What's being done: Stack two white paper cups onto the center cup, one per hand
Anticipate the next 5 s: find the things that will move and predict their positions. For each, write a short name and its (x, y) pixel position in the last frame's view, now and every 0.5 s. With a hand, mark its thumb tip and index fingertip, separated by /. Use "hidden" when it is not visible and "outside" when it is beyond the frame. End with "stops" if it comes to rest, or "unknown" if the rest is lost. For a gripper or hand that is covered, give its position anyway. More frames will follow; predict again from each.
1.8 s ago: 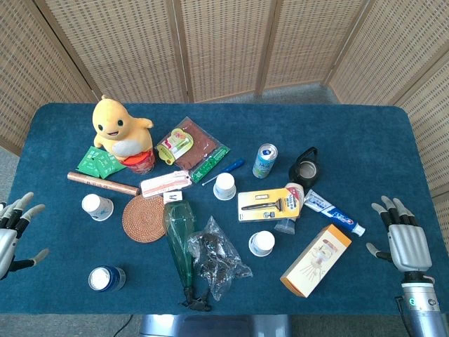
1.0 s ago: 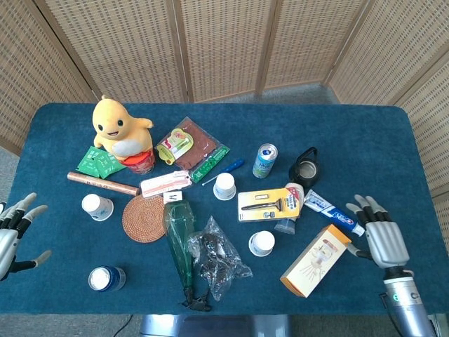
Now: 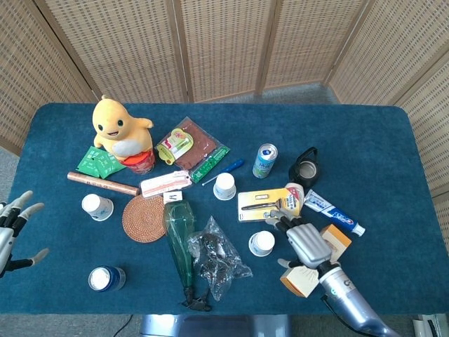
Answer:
white paper cup: (262, 244) (262, 244) (262, 244) (262, 245) (261, 239) (253, 222) (237, 205) (229, 189) (225, 181) stops
right robot hand: (279, 260)/(267, 220) (270, 261)/(257, 222) (267, 259)/(257, 228) (266, 256)/(258, 232) (264, 250)/(257, 227) (256, 234)/(249, 210) (241, 217)/(234, 192) (232, 201)/(225, 175) (227, 193)/(219, 168) (227, 191)/(217, 166) (227, 189)/(216, 161)

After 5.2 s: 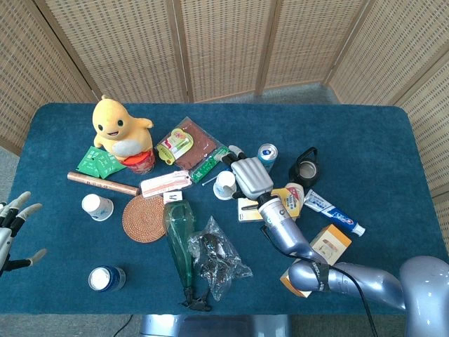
white paper cup: (98, 207) (98, 207) (98, 207) (98, 207) (98, 207) (98, 207) (98, 207) (99, 207) (107, 204) (126, 195) (168, 190)
left robot hand: (46, 250)/(41, 205) (46, 251)/(41, 206) (46, 251)/(41, 206) (51, 243)/(48, 199) (61, 235)/(60, 193) (76, 227)/(76, 187) (90, 223)/(90, 185) (95, 218)/(93, 190) (103, 214)/(102, 186) (121, 206)/(121, 176) (161, 201)/(164, 168)
right robot hand: (227, 188)/(215, 157) (241, 187)/(230, 157) (292, 191)/(288, 158) (344, 212)/(344, 179) (374, 224)/(377, 193) (380, 227)/(386, 195) (380, 227)/(385, 195) (379, 227)/(384, 196) (376, 229)/(381, 197) (373, 230)/(377, 199) (372, 230)/(377, 199)

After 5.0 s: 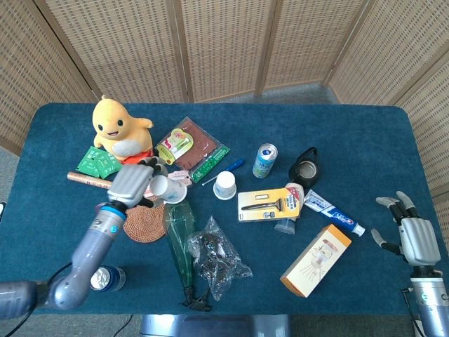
white paper cup: (168, 190) (205, 178) (220, 175) (226, 176) (227, 175) (225, 183) stops
left robot hand: (161, 201)/(164, 168) (198, 190)/(201, 157) (214, 187)/(215, 154) (220, 187)/(223, 156) (222, 187)/(224, 155) (222, 187)/(229, 146) (187, 192)/(197, 142) (139, 209)/(151, 163) (88, 217)/(97, 174) (46, 220)/(45, 176) (34, 240)/(29, 198)
right robot hand: (372, 230)/(377, 199) (372, 230)/(377, 199) (375, 229)/(380, 198) (374, 229)/(380, 198) (376, 229)/(382, 197) (376, 228)/(382, 197) (371, 229)/(376, 199) (366, 233)/(369, 202) (364, 233)/(367, 203) stops

